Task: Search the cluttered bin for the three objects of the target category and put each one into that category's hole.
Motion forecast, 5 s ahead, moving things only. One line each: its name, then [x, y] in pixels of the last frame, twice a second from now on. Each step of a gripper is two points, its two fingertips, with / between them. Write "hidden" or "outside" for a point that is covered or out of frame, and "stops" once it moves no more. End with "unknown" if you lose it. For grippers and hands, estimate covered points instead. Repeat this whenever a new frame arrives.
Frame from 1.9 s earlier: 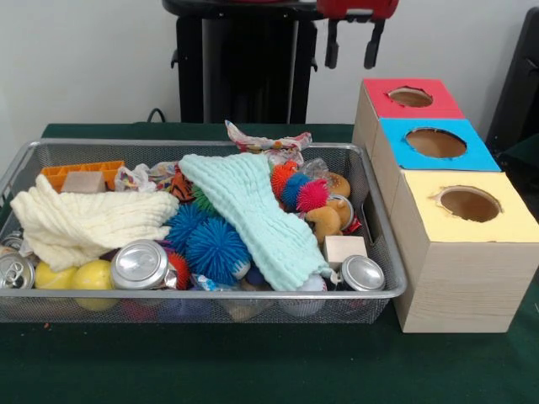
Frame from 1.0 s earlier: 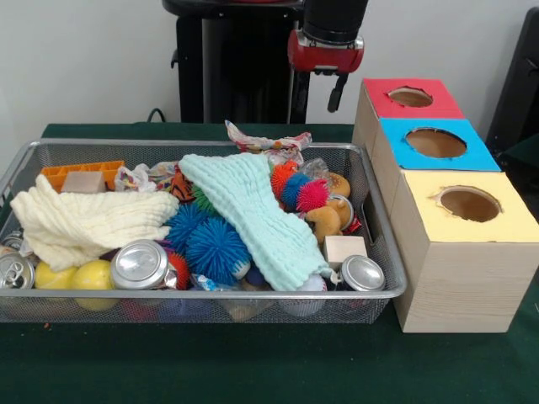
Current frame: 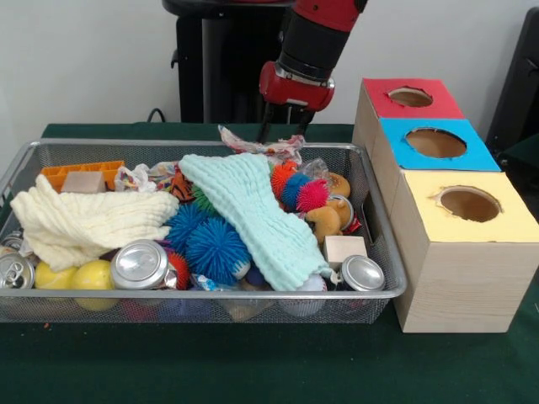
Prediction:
crumpled polka-dot paper: [267, 150] [260, 151] [255, 151] [252, 155] [251, 157] [261, 158] [294, 132] [322, 114] [335, 111] [340, 108] [346, 101]
mint green cloth: [256, 215] [256, 215] [254, 217] [252, 219] [253, 218] [259, 214] [269, 208] [278, 200] [283, 197] [286, 195] [292, 190]
gripper: [288, 148]/[265, 144] [271, 151]/[248, 147] [270, 162]/[245, 156] [258, 175]/[233, 170] [264, 188]/[238, 185] [268, 184]/[268, 184] [296, 147]/[296, 147] [324, 121]/[324, 121] [339, 122]/[339, 122] [341, 119]/[341, 119] [349, 115]/[349, 115]

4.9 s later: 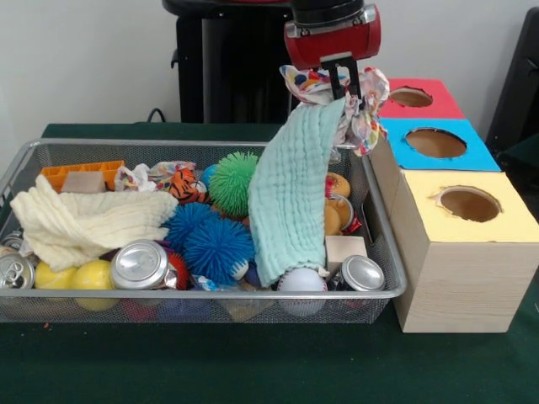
crumpled polka-dot paper: [345, 103] [349, 90] [338, 78] [346, 70] [414, 69] [461, 79] [452, 101] [430, 115] [418, 124] [424, 134] [443, 134]
mint green cloth: [291, 191] [295, 184] [296, 179] [309, 176] [366, 177] [398, 182] [387, 195] [369, 201] [359, 206] [365, 211] [378, 211]
gripper: [346, 115]/[346, 115] [353, 106]/[353, 106] [342, 93]/[342, 93] [341, 84]/[341, 84] [407, 85]/[407, 85] [474, 88]/[474, 88] [459, 116]/[459, 116] [436, 130]/[436, 130] [421, 137]/[421, 137] [428, 150]/[428, 150] [448, 149]/[448, 149]

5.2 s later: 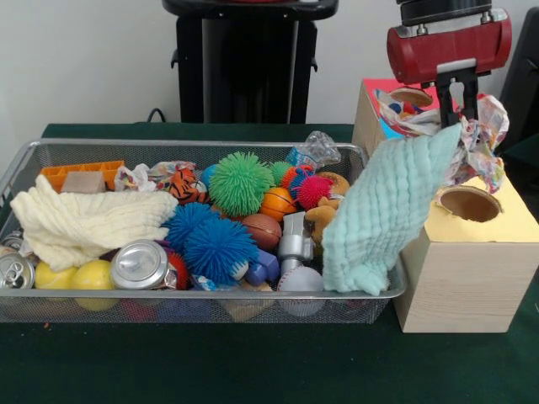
crumpled polka-dot paper: [452, 134] [461, 144] [461, 149] [473, 194] [479, 182] stops
mint green cloth: [386, 210] [392, 213] [392, 216] [362, 296] [346, 332] stops
gripper: [457, 148]/[457, 148] [468, 156]/[468, 156] [467, 164]/[467, 164] [488, 162]/[446, 169] [488, 163]/[445, 170] [487, 165]/[445, 172] [452, 160]/[409, 167] [373, 134]/[332, 142] [339, 134]/[299, 141] [324, 156]/[289, 161] [293, 170]/[261, 175]

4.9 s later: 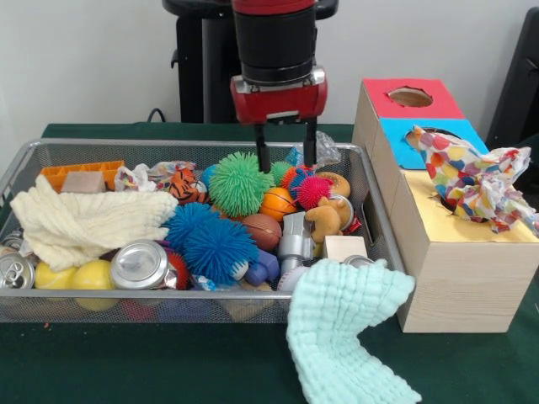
gripper: [298, 169]/[266, 174] [225, 176]/[194, 180] [212, 168]/[182, 171] [237, 171]/[208, 175] [251, 164]/[226, 170] [230, 141]/[204, 145] [198, 124]/[170, 126] [207, 141]/[181, 145] [220, 166]/[197, 172] [219, 169]/[196, 176] [212, 170]/[190, 176]

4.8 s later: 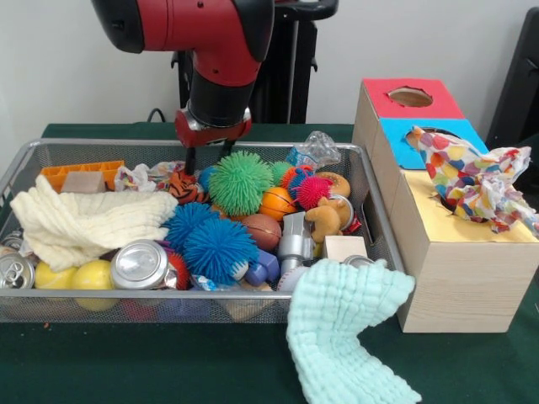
gripper: [216, 170]/[193, 176] [209, 170]/[186, 175] [196, 167]/[172, 172] [186, 170]/[161, 174] [176, 171]/[152, 175] [169, 172]/[144, 175] [154, 182]/[130, 186] [151, 194]/[126, 198] [151, 196]/[127, 200] [158, 183]/[133, 187] [147, 171]/[147, 171]

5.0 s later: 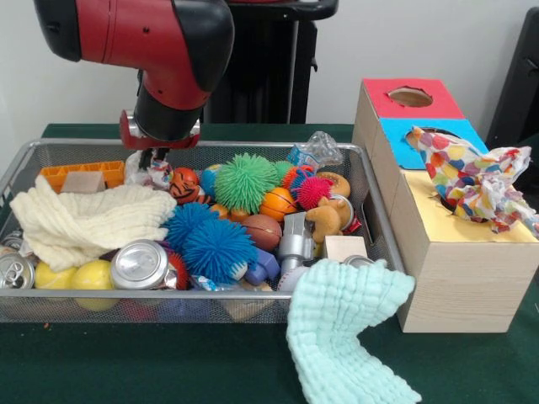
crumpled polka-dot paper: [149, 175] [149, 174] [150, 171] [156, 158] [170, 149] [184, 141] [202, 127] [239, 116] [284, 122] [352, 132] [400, 118]
cream cloth: [88, 220] [88, 220] [88, 219] [90, 217] [95, 215] [98, 214] [98, 217] [93, 222] [90, 224] [85, 233] [85, 233]
gripper: [156, 171]/[140, 172] [144, 168]/[144, 168] [150, 169]/[150, 169] [151, 149]/[151, 149] [161, 132]/[161, 132] [184, 126]/[184, 126] [203, 94]/[203, 94] [232, 76]/[232, 76] [269, 78]/[269, 78] [334, 91]/[334, 91] [387, 80]/[387, 80]

